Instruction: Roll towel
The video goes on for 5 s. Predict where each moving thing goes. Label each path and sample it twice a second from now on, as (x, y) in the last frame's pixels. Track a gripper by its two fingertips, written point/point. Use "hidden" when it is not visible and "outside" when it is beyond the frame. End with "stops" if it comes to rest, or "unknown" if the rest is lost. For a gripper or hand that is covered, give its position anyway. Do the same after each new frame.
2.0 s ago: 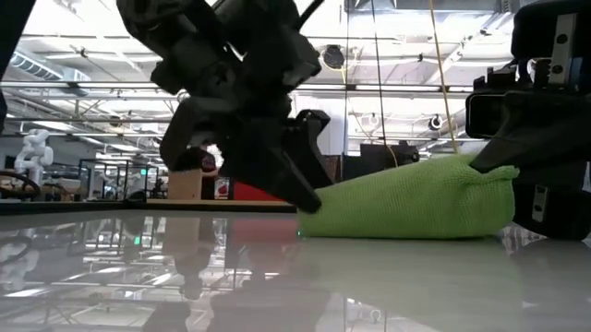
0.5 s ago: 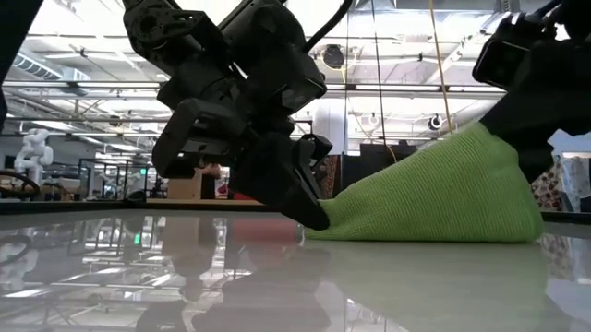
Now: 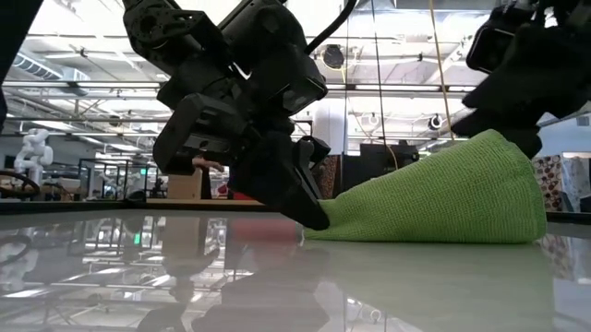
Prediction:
green towel: (445, 197) (446, 200) (446, 203) (441, 205) (412, 205) (383, 205) (377, 205) (377, 210) (378, 210) (370, 210) (384, 207)
robot's left gripper: (319, 231)/(318, 231) (323, 229)/(321, 229) (320, 231)/(318, 231) (317, 230)/(315, 230) (301, 225)/(300, 225) (295, 203)/(293, 203) (300, 191)/(299, 190) (294, 212)/(292, 212) (298, 214)/(297, 213) (295, 207)/(293, 205) (308, 196)/(306, 194)
robot's right gripper: (466, 106)/(456, 129) (544, 218)/(515, 237) (530, 63)/(497, 101) (442, 178)/(440, 184) (403, 230)/(403, 232) (380, 225)/(381, 226) (366, 212)/(367, 216) (376, 125)/(369, 138) (428, 149)/(411, 155) (436, 240)/(422, 233) (446, 238)/(445, 240)

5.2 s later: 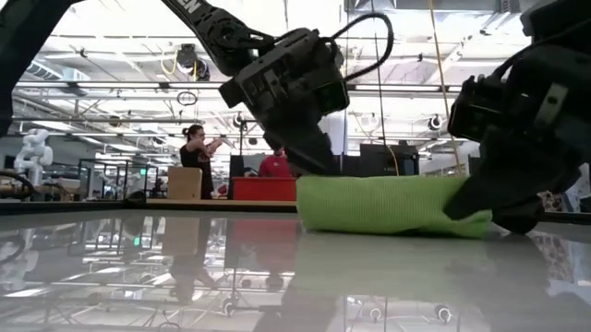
green towel: (392, 205) (403, 200) (421, 201) (425, 207) (444, 209) (441, 207) (431, 205) (427, 203) (427, 205) (427, 206) (423, 207)
robot's left gripper: (336, 179)/(330, 165) (346, 197)/(324, 202) (342, 234)/(331, 236) (316, 225)/(313, 223) (343, 224)/(340, 222) (340, 200)/(337, 196) (372, 175)/(343, 127) (391, 173)/(378, 149) (347, 245)/(337, 234) (332, 241)/(323, 228) (350, 175)/(341, 163)
robot's right gripper: (467, 244)/(467, 245) (476, 233)/(475, 236) (497, 217)/(496, 224) (544, 155)/(504, 196) (533, 146)/(477, 164) (588, 258)/(527, 247) (543, 253)/(536, 252) (545, 256)/(545, 256) (554, 247)/(553, 247) (523, 221)/(522, 221) (523, 235)/(522, 235)

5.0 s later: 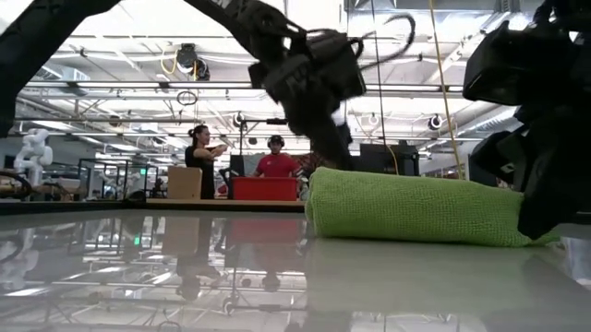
green towel: (423, 207) (427, 210) (432, 214) (437, 216) (438, 216) (428, 198) (423, 197) (417, 200) (411, 203) (416, 206) (427, 208)
robot's left gripper: (351, 170)/(342, 157) (327, 154)/(298, 137) (335, 203)/(302, 202) (338, 228)/(312, 233) (318, 226)/(316, 225) (311, 195)/(309, 192) (327, 193)/(326, 189) (318, 210)/(318, 206) (313, 216)/(313, 213) (324, 193)/(318, 167) (330, 153)/(293, 152)
robot's right gripper: (522, 235)/(521, 235) (520, 234)/(519, 234) (517, 232)/(516, 233) (517, 232)/(516, 232) (581, 229)/(540, 236) (559, 154)/(509, 169) (509, 147)/(476, 155) (518, 203)/(484, 192) (492, 232)/(473, 220) (519, 248)/(517, 249) (538, 255)/(538, 255)

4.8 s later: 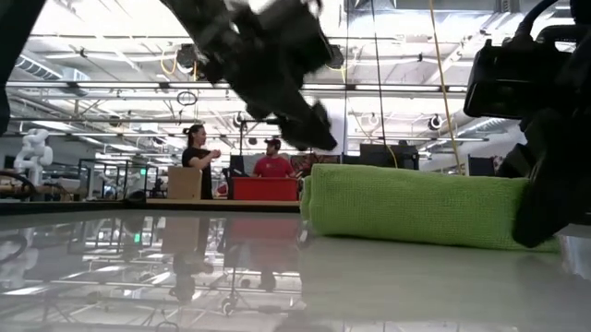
green towel: (425, 207) (428, 209) (449, 216) (442, 205) (427, 198) (405, 203) (374, 204) (378, 204) (392, 203) (405, 203) (410, 202)
robot's left gripper: (332, 148)/(308, 116) (343, 173)/(307, 186) (343, 222)/(307, 236) (328, 240)/(319, 243) (289, 229)/(287, 228) (288, 215)/(286, 213) (284, 183)/(282, 180) (302, 198)/(288, 177) (326, 139)/(299, 126) (334, 144)/(302, 149) (368, 184)/(342, 202)
robot's right gripper: (532, 253)/(531, 254) (539, 254)/(539, 254) (551, 250)/(551, 251) (551, 174)/(526, 214) outside/(535, 144) (506, 105)/(451, 129) (465, 244)/(442, 222) (462, 241)/(461, 240) (488, 248)/(488, 248) (473, 216)/(473, 216) (464, 201)/(465, 201)

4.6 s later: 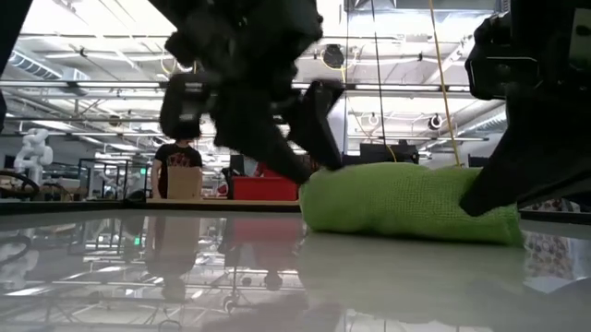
green towel: (408, 203) (410, 202) (412, 200) (386, 198) (314, 197) (317, 198) (312, 200) (308, 203) (308, 205) (310, 207) (311, 210)
robot's left gripper: (338, 164)/(303, 173) (371, 186)/(346, 204) (351, 230)/(325, 240) (269, 252)/(266, 252) (196, 244)/(193, 242) (234, 222)/(232, 220) (234, 216)/(232, 213) (230, 202)/(227, 198) (255, 199)/(248, 181) (278, 144)/(261, 121) (274, 169)/(244, 158)
robot's right gripper: (469, 212)/(470, 213) (478, 207)/(479, 208) (479, 191)/(480, 197) (527, 143)/(496, 184) (478, 138)/(436, 142) (380, 130)/(360, 123) (364, 195)/(354, 180) (371, 206)/(371, 202) (371, 212)/(371, 212) (363, 216)/(363, 217) (349, 222)/(349, 223)

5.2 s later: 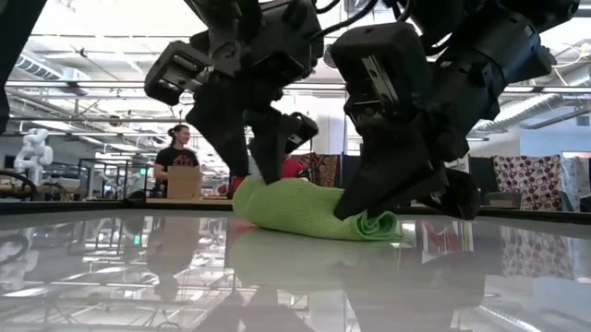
green towel: (312, 210) (323, 215) (332, 202) (335, 203) stops
robot's left gripper: (272, 182)/(242, 172) (299, 217)/(274, 214) (302, 223)/(281, 220) (303, 216)/(300, 205) (333, 106)/(331, 87) outside outside (179, 48)/(175, 25) (170, 105)/(166, 83) (162, 130)/(158, 109) (161, 130)/(158, 110)
robot's right gripper: (345, 221)/(345, 221) (338, 213)/(345, 221) (357, 100)/(366, 144) (465, 52)/(461, 88) outside/(484, 20) outside outside (488, 19)/(474, 47) (476, 65)/(468, 91) stops

